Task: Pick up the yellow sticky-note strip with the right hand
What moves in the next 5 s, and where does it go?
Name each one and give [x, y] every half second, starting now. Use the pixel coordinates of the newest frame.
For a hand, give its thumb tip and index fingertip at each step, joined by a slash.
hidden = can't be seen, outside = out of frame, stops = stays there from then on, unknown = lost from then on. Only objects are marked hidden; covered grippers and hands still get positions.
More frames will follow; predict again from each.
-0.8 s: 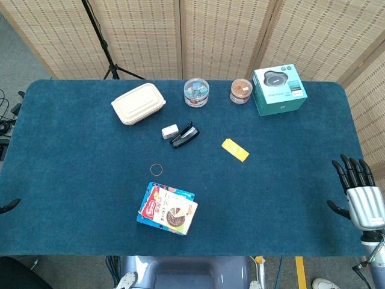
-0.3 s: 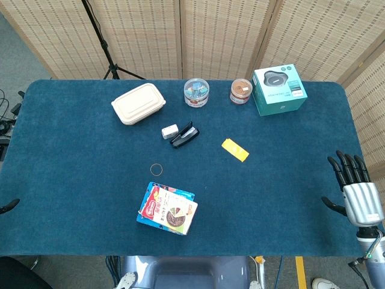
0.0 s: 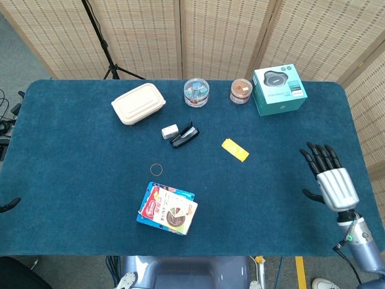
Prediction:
left robot hand: [20, 199]/[0, 157] [22, 197]/[0, 154] [23, 195]/[0, 152] [25, 195]/[0, 151] [26, 194]/[0, 151] [26, 194]/[1, 150] [26, 194]/[1, 150] stops
right robot hand: [303, 190]/[301, 150] [255, 169]/[237, 134] [242, 164]/[222, 133] [241, 160]/[223, 135] [239, 158]/[224, 137] [237, 159]/[223, 143] [236, 158]/[223, 143] [236, 156]/[223, 141] [236, 154]/[227, 143] [237, 153]/[232, 146] [238, 153]/[234, 147]

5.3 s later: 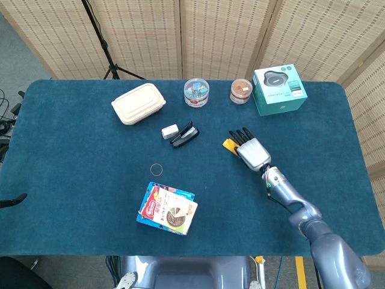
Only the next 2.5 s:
yellow sticky-note strip: [236, 149] [235, 146] [230, 135] [231, 135] [252, 152] [284, 166]
left robot hand: [27, 194]/[5, 149] [27, 194]/[8, 148] [28, 195]/[10, 147] [29, 197]/[11, 149] [29, 200]/[13, 152] [24, 203]/[8, 154]
right robot hand: [239, 154]/[235, 148] [241, 146]/[237, 141] [234, 131]/[230, 124] [235, 127]/[227, 107] [255, 142]/[246, 104] [289, 156]/[290, 113]

